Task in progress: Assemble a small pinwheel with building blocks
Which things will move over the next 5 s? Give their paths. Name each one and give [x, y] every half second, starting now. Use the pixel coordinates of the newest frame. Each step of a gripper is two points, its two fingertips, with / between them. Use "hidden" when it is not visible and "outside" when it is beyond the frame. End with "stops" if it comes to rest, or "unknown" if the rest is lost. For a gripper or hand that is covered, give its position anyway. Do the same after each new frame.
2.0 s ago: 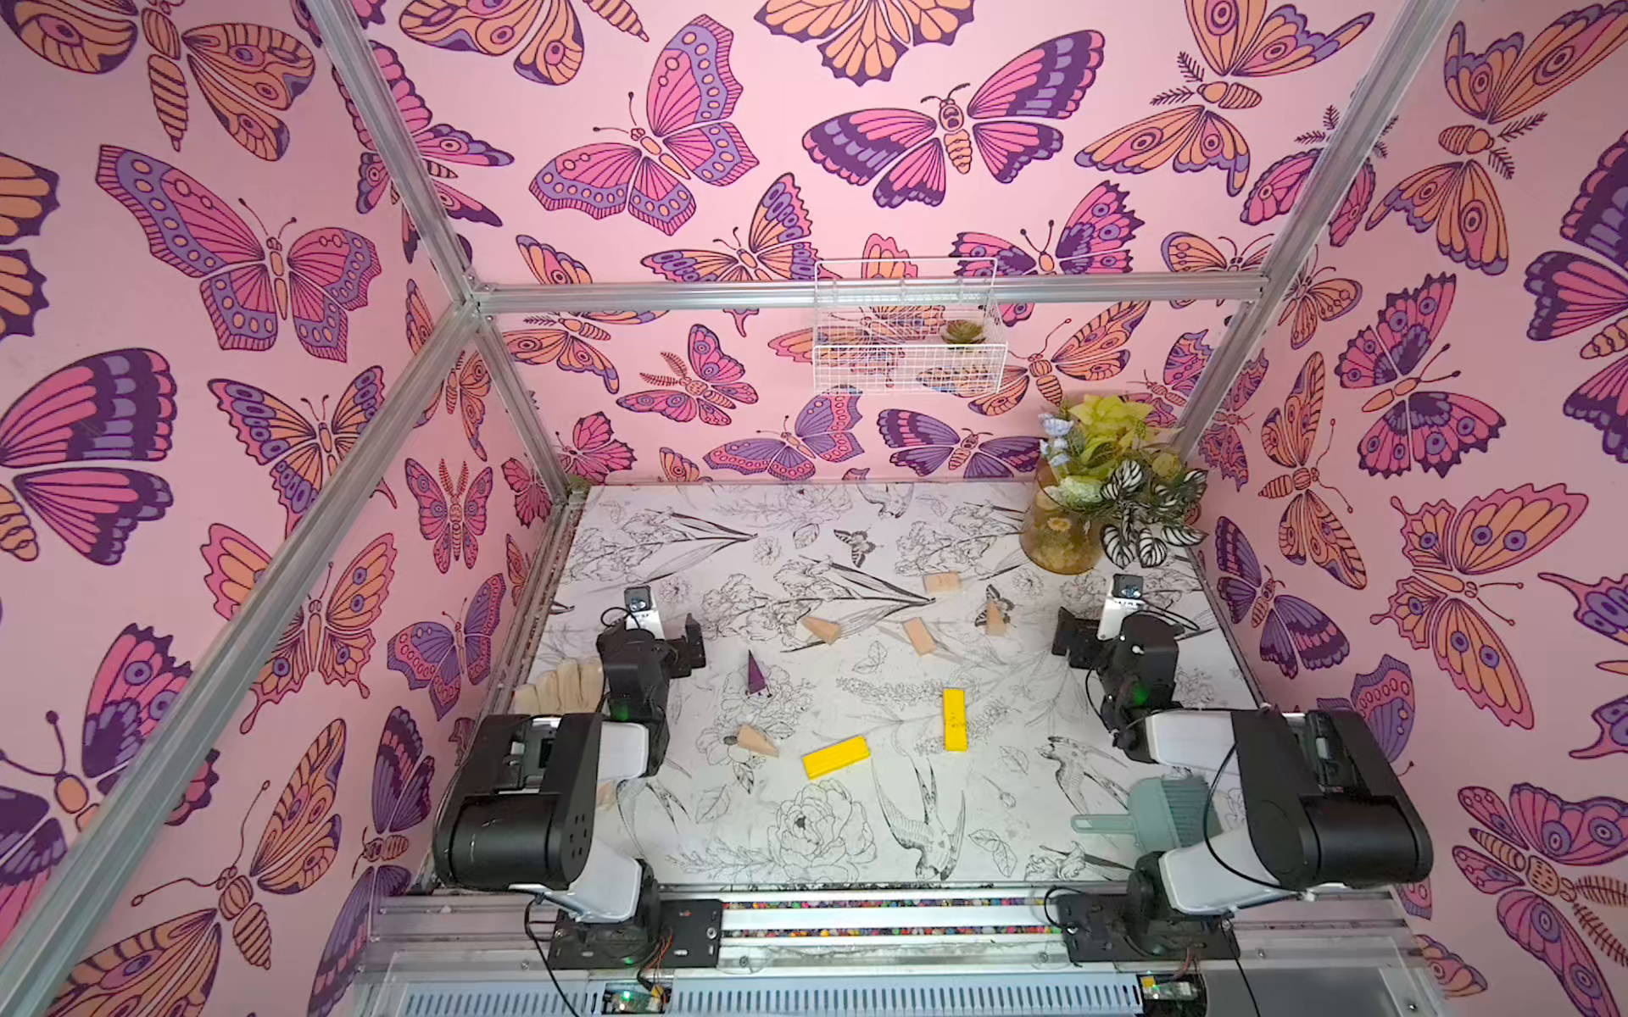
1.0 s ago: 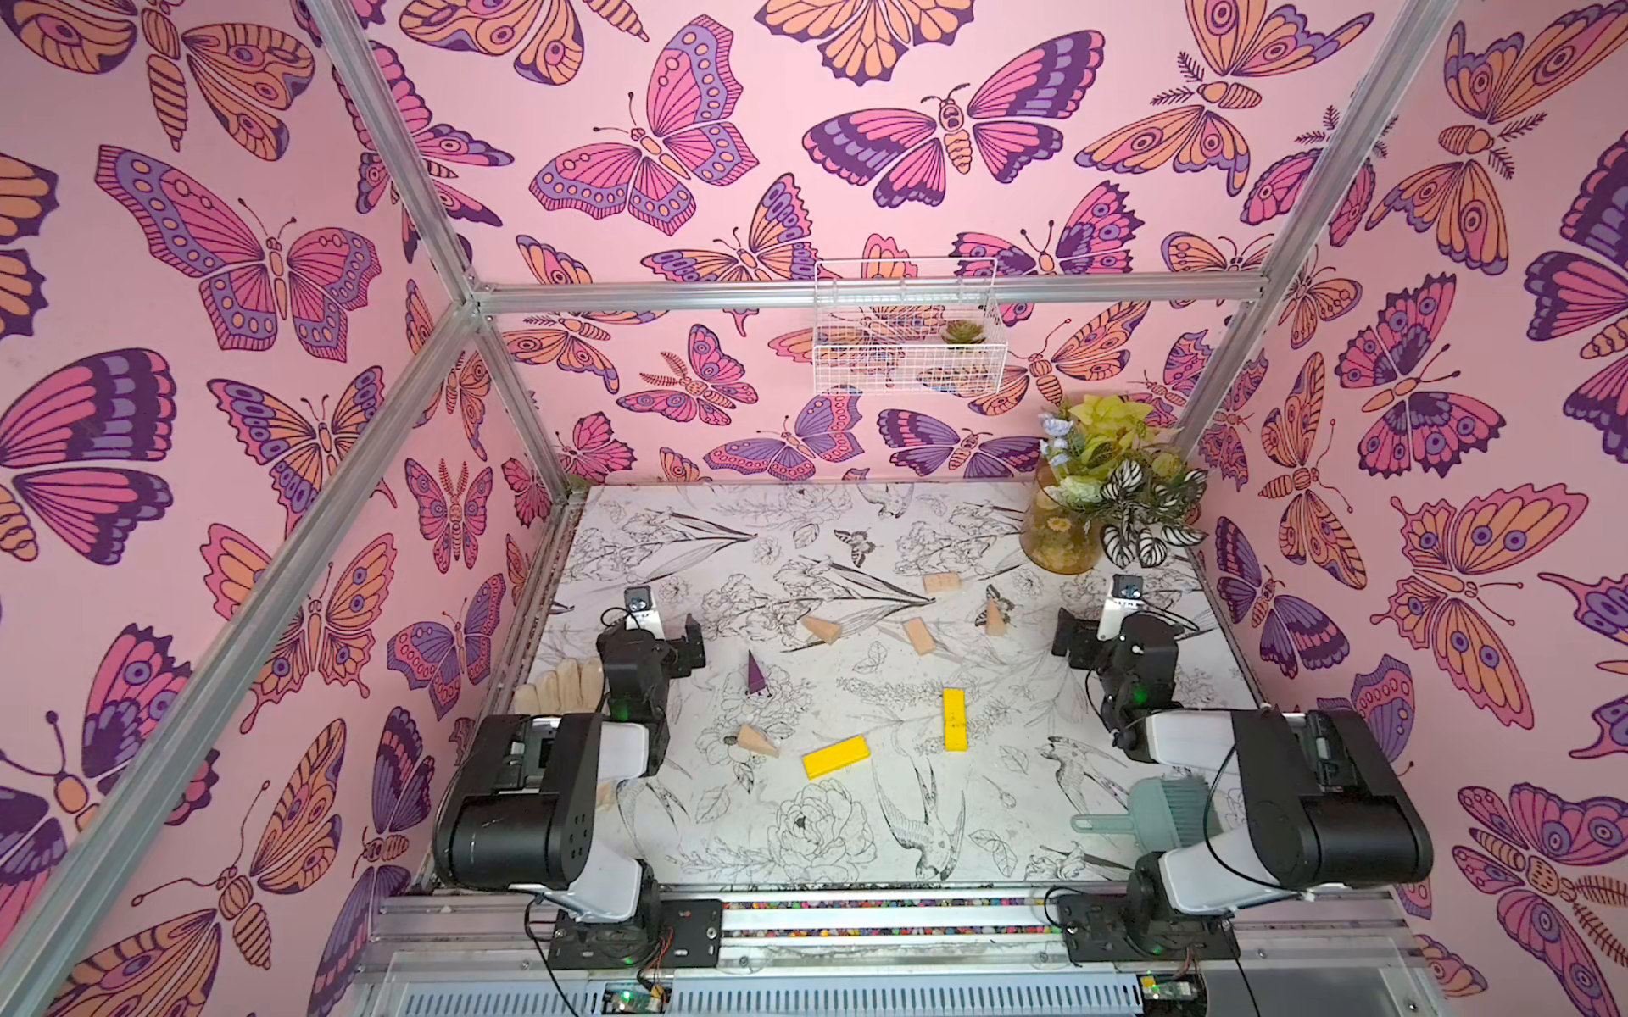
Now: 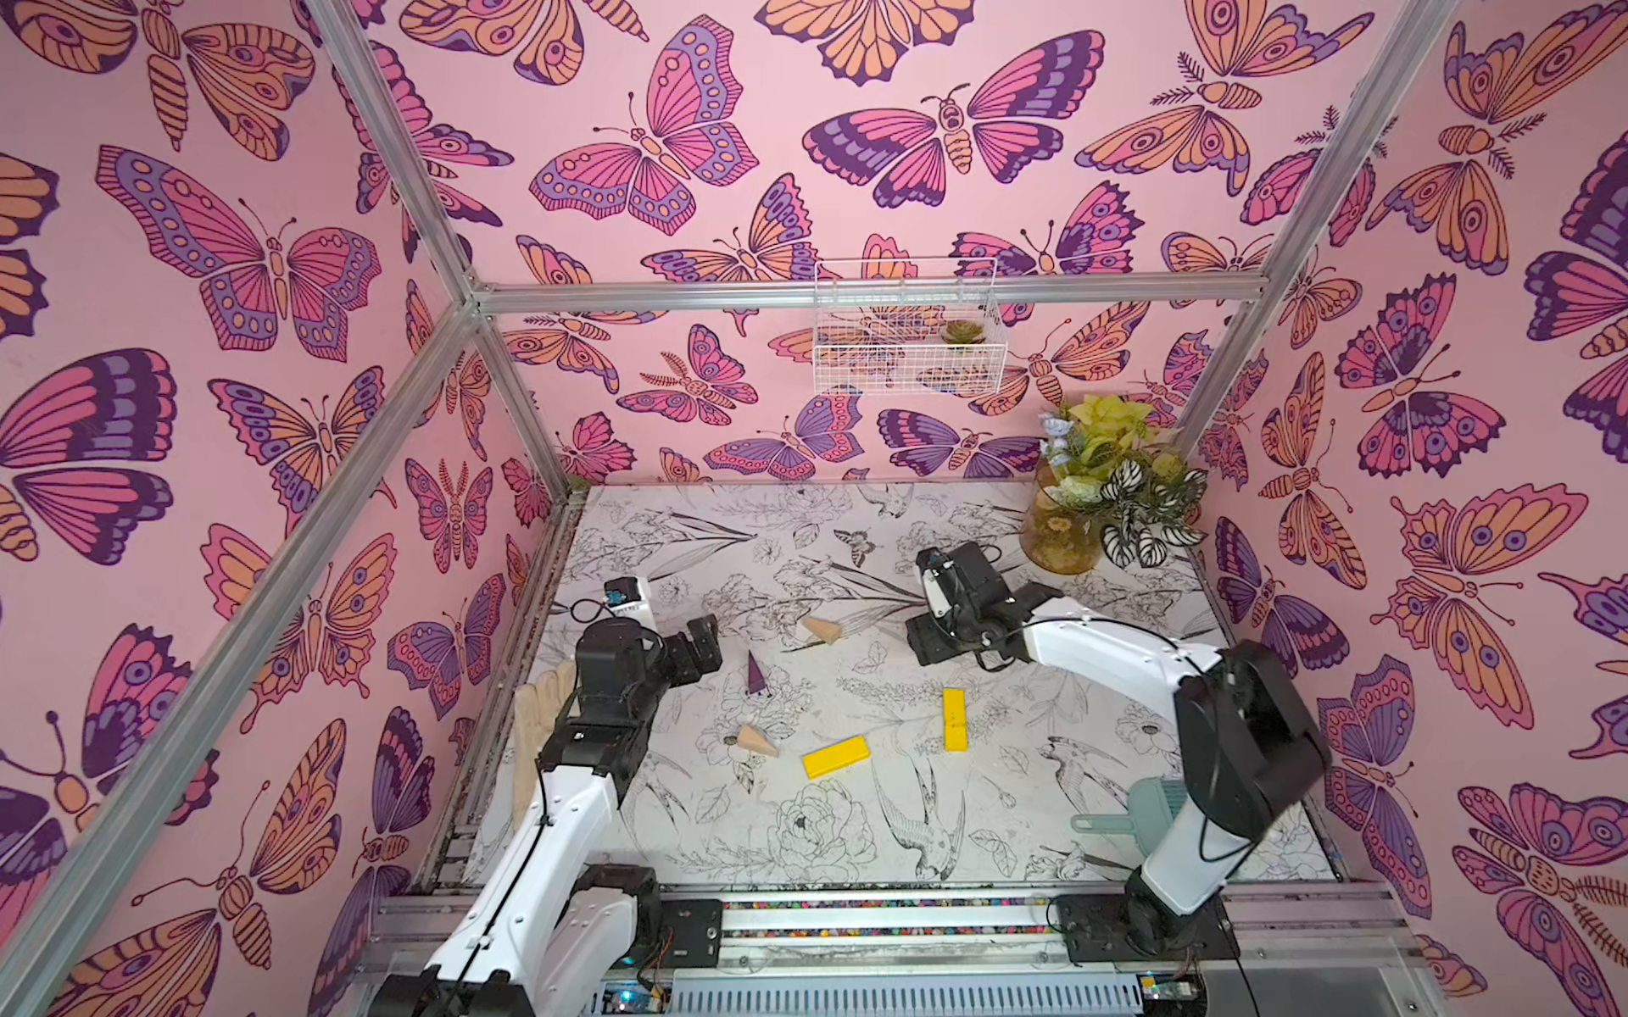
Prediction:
robot's left gripper: [652, 635]/[712, 619] [673, 654]/[732, 639] stops
robot's right gripper: [910, 642]/[949, 627] [897, 651]/[935, 642] [879, 657]/[913, 651] [872, 653]/[909, 646] [879, 632]/[921, 623] [884, 640]/[914, 632] [868, 652]/[901, 642] [870, 618]/[912, 609] [906, 603]/[948, 598] [908, 581]/[954, 579] [923, 585]/[964, 584]

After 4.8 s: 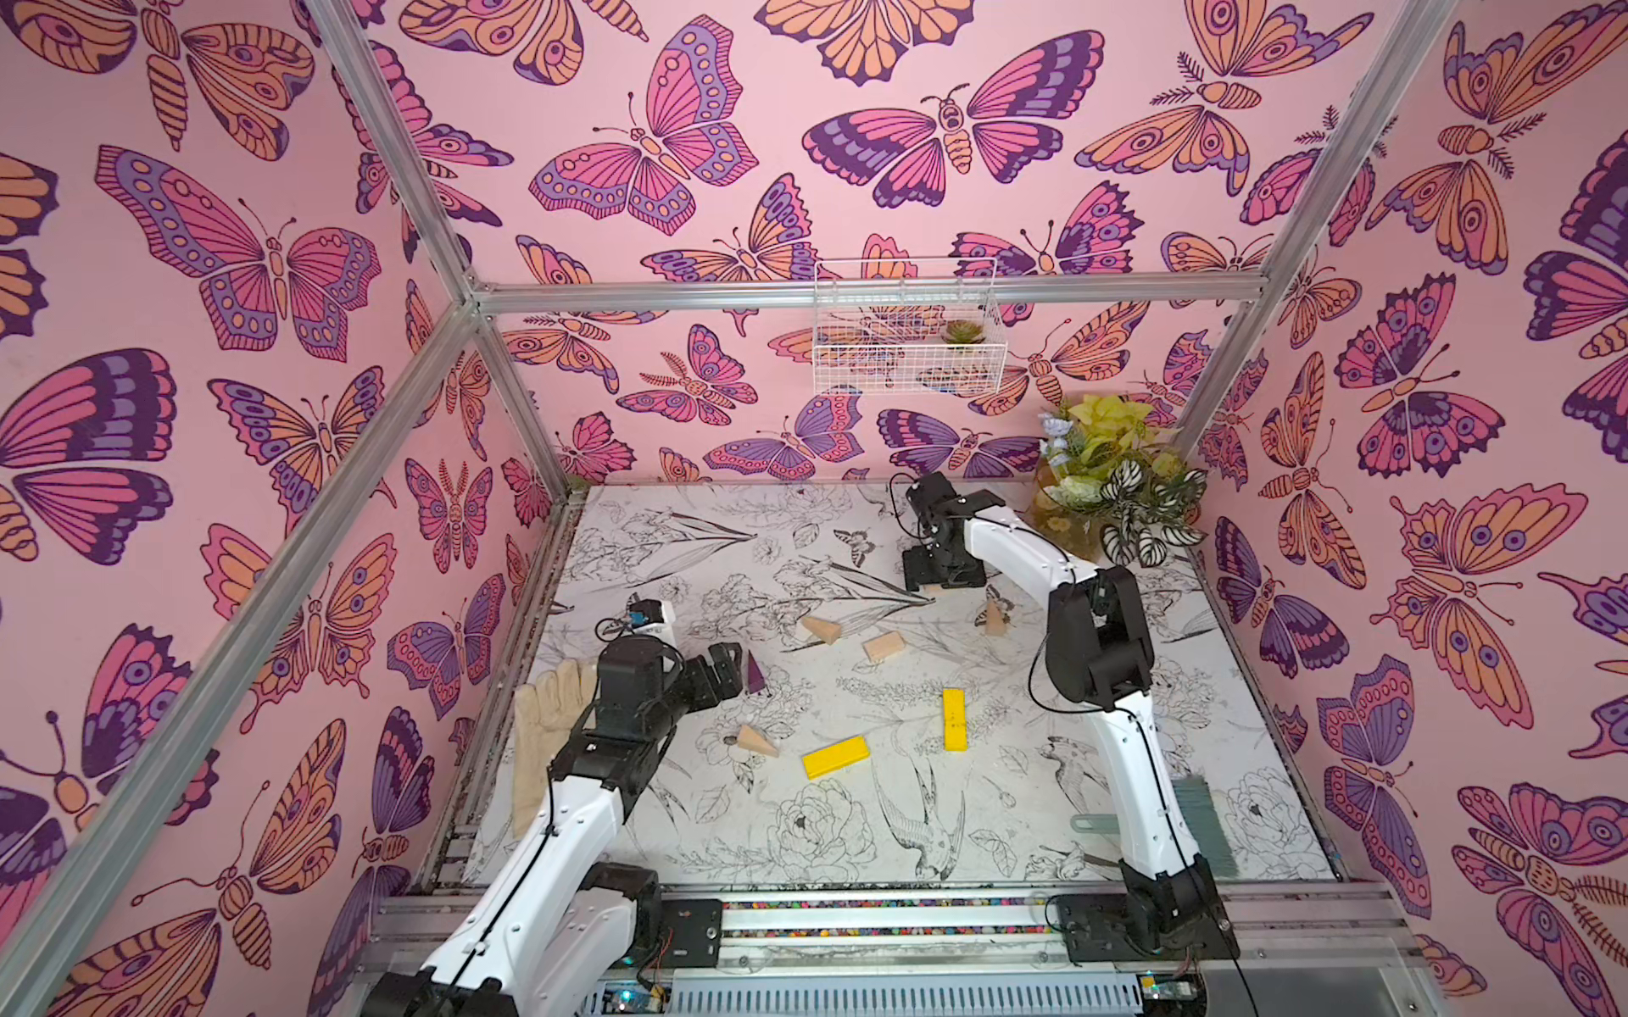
rectangular wooden block: [941, 582] hidden hidden hidden hidden hidden [888, 661] stops
robot's right gripper: [914, 586]/[959, 583] [928, 585]/[953, 584] [909, 656]/[942, 649] [871, 672]/[904, 665] [867, 667]/[900, 659] stops

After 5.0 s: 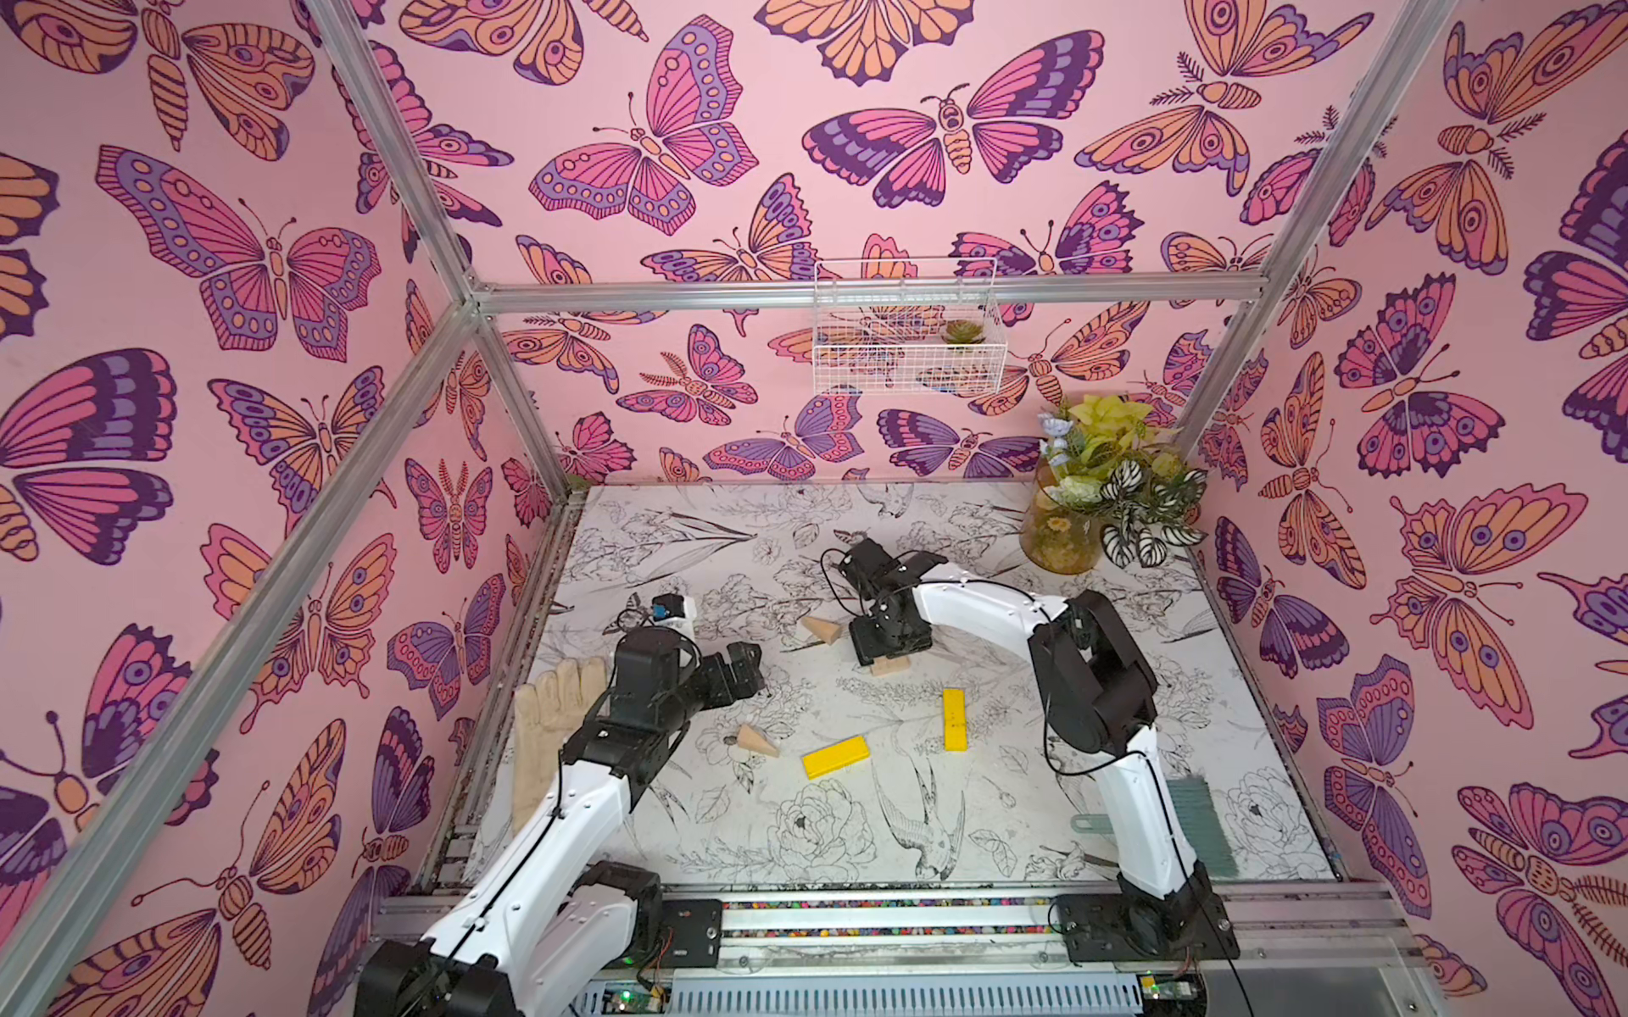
robot's left gripper: [700, 662]/[757, 649] [700, 662]/[757, 649] [700, 664]/[757, 651] [700, 664]/[757, 651] [700, 664]/[757, 651] [700, 664]/[757, 651] [720, 656]/[779, 655] [748, 663]/[778, 708] [767, 712]/[775, 763] [770, 739]/[773, 770] [774, 739]/[775, 745]
robot's right gripper: [864, 657]/[901, 648] [864, 652]/[906, 641] [888, 686]/[898, 683] [883, 682]/[891, 680] [882, 679]/[889, 677] [876, 678]/[893, 673] [884, 644]/[907, 638] [923, 676]/[947, 670] [933, 691]/[956, 687] [936, 692]/[959, 688] [944, 698]/[967, 694]

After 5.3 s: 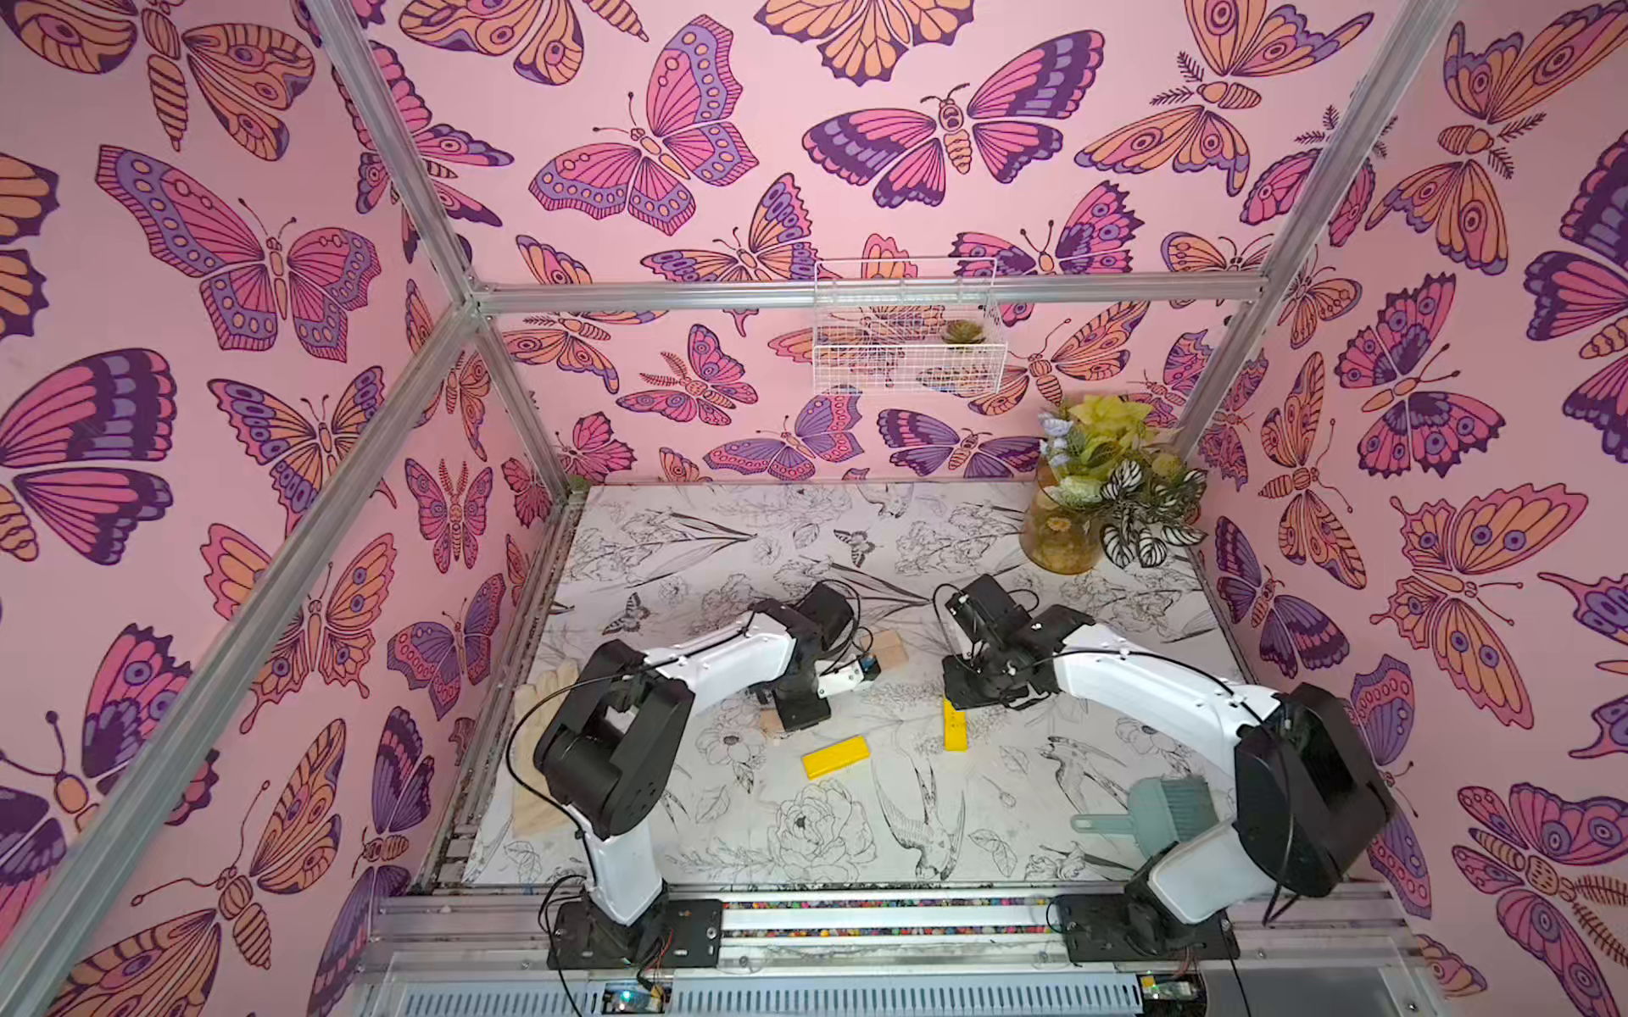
wooden wedge block: [778, 720] [829, 692] stops
robot's left gripper: [803, 711]/[805, 717] [853, 682]/[856, 687] [857, 690]/[860, 694] [860, 685]/[863, 690] [859, 678]/[868, 690] [853, 657]/[873, 682] [831, 673]/[859, 698] [838, 683]/[867, 703] [842, 684]/[871, 702] [833, 677]/[861, 695] [834, 676]/[858, 692]

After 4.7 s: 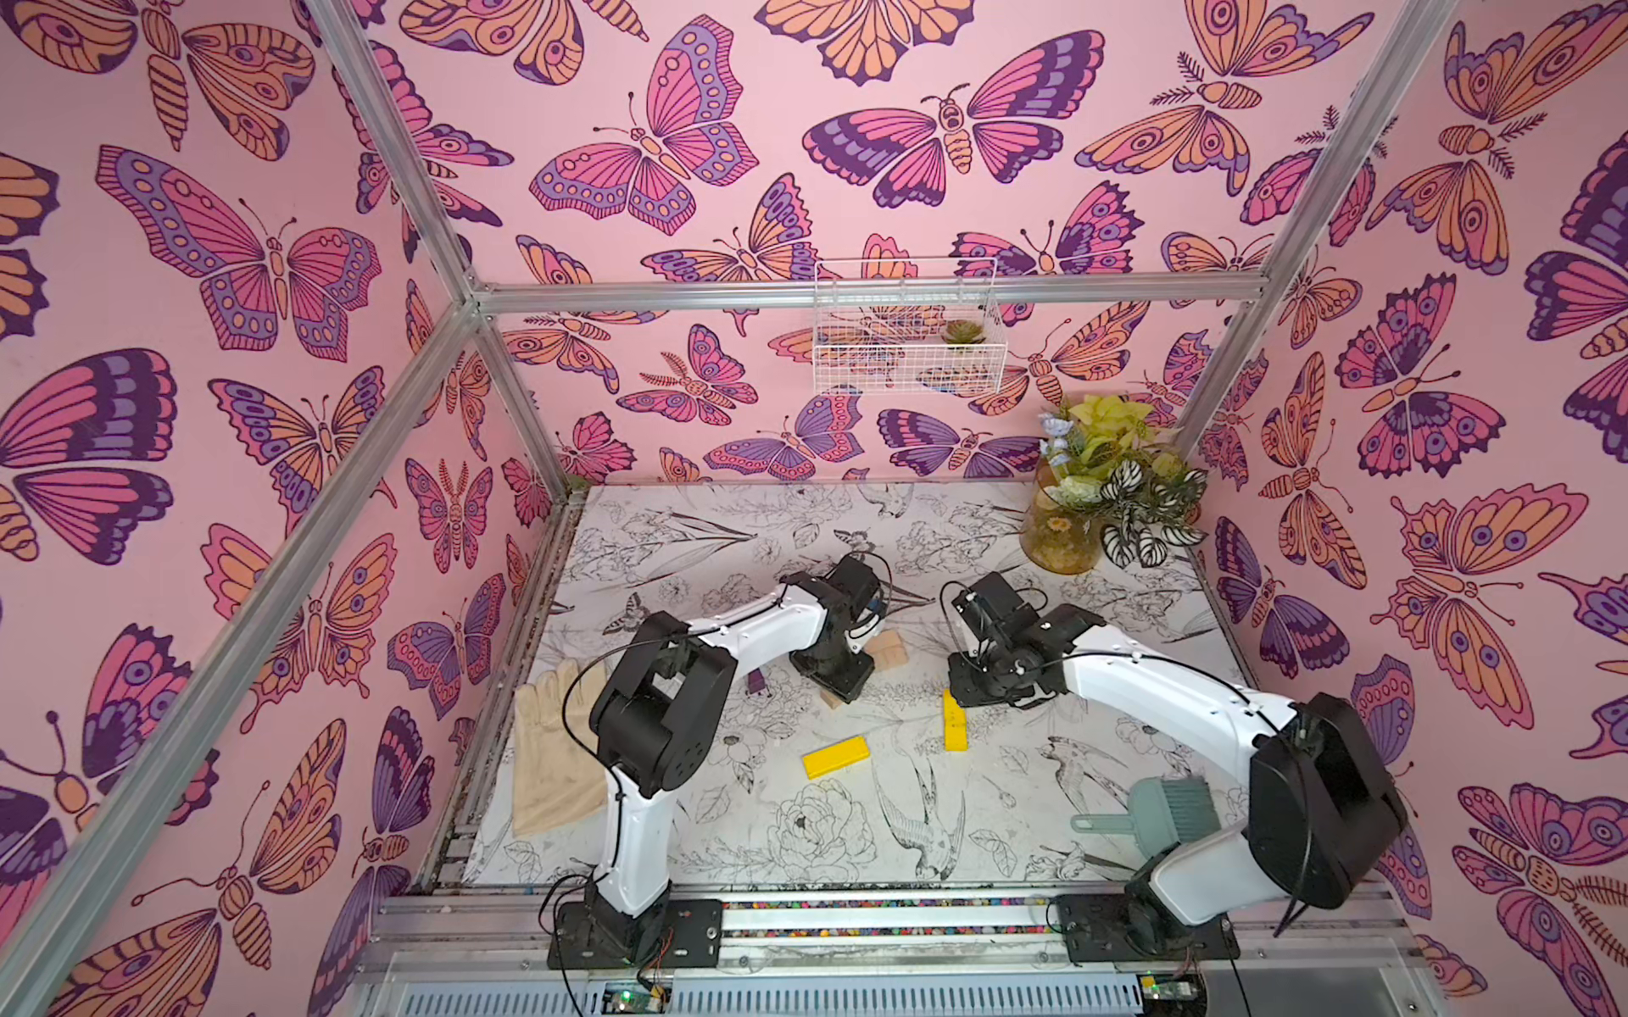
wooden wedge block: hidden hidden hidden [822, 628] hidden hidden hidden hidden [906, 592] stops
purple wedge block: [756, 674] [756, 674] [756, 674] [756, 674] hidden [756, 674] [756, 674] [763, 667] [791, 647] [819, 632] [823, 631]
robot's left gripper: [832, 680]/[858, 697] [835, 673]/[859, 688] [807, 636]/[848, 655] [720, 674]/[766, 676] [717, 683]/[762, 684] [733, 663]/[774, 665] [746, 662]/[780, 668] [770, 662]/[777, 664] [810, 635]/[815, 641] [839, 624]/[843, 630] [833, 611]/[854, 638]
robot's right gripper: [952, 691]/[974, 689] [951, 690]/[972, 688] [917, 664]/[939, 659] [824, 628]/[849, 616] [816, 633]/[831, 625] [858, 602]/[870, 598] [891, 603]/[910, 598] [912, 587]/[941, 582] [950, 591]/[982, 588] [959, 619]/[991, 615] [955, 619]/[987, 614]

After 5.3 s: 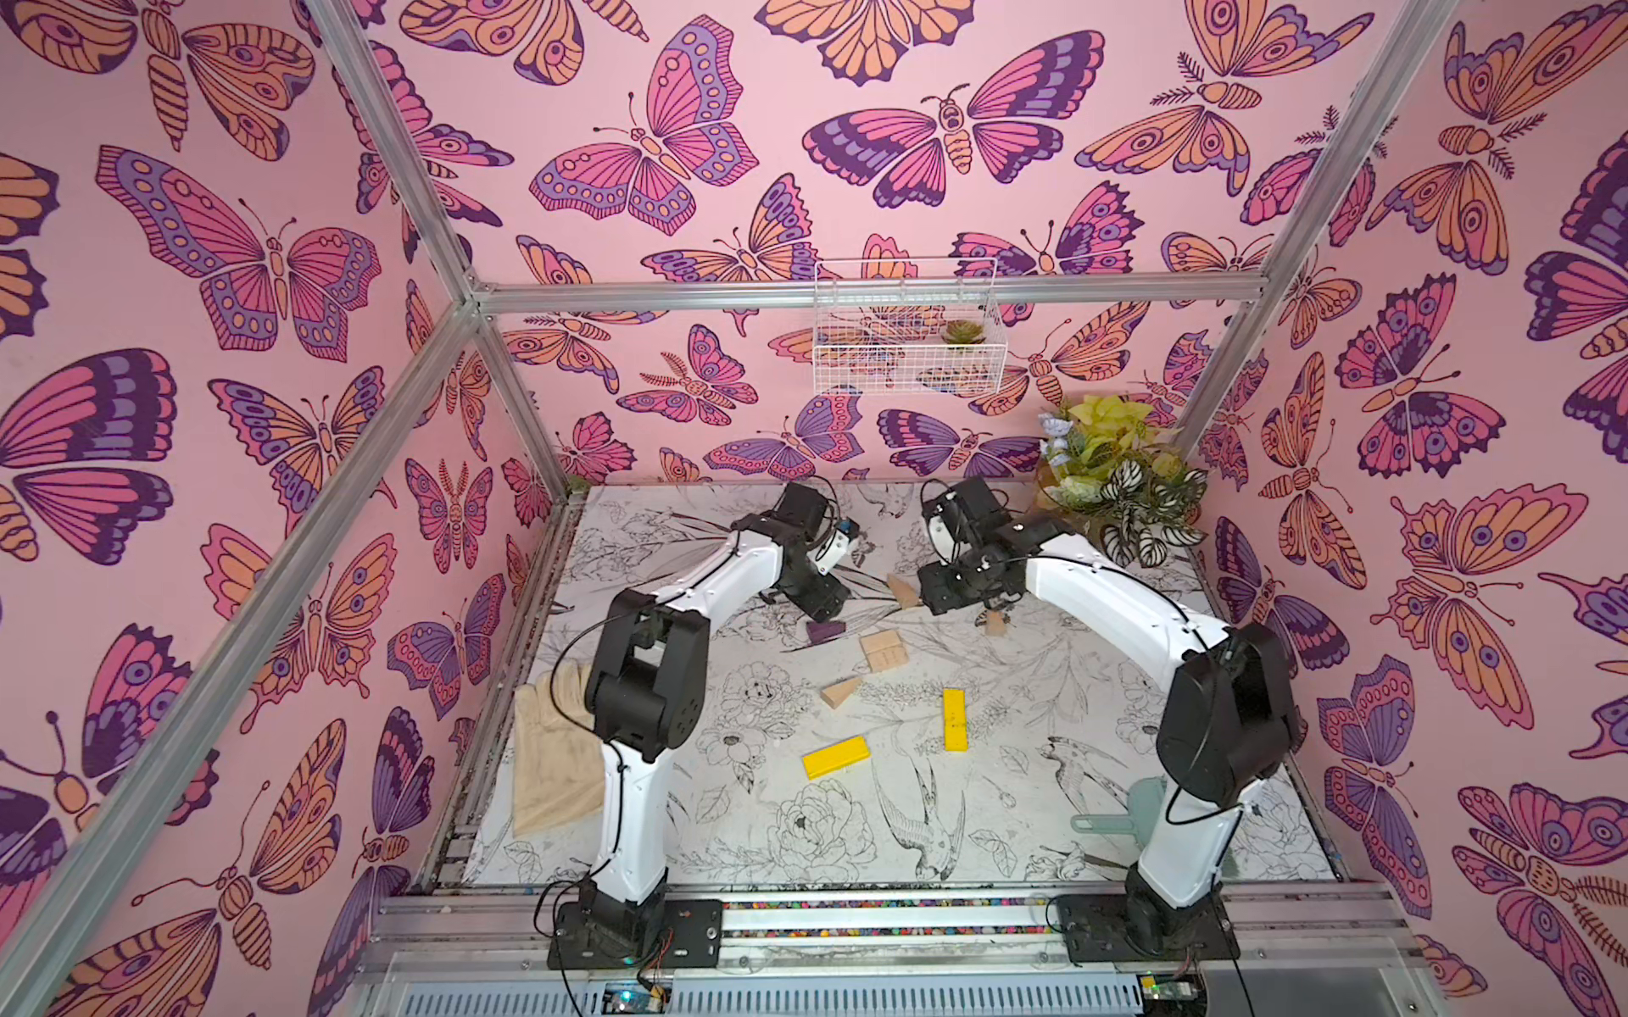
robot's left gripper: [805, 584]/[840, 612] [735, 624]/[782, 636] [727, 659]/[777, 663] [728, 672]/[777, 673] [733, 675]/[782, 677] [740, 679]/[789, 682] [740, 680]/[790, 683] [742, 681]/[791, 684] [747, 666]/[797, 670] [776, 614]/[824, 625] [798, 609]/[844, 625]
robot's right gripper: [922, 599]/[954, 590] [835, 621]/[862, 602] [819, 630]/[843, 608] [822, 630]/[830, 622] [835, 630]/[842, 625] [840, 629]/[846, 624] [837, 630]/[844, 623] [834, 634]/[846, 623] [834, 621]/[859, 603] [879, 579]/[910, 566] [889, 611]/[921, 598]

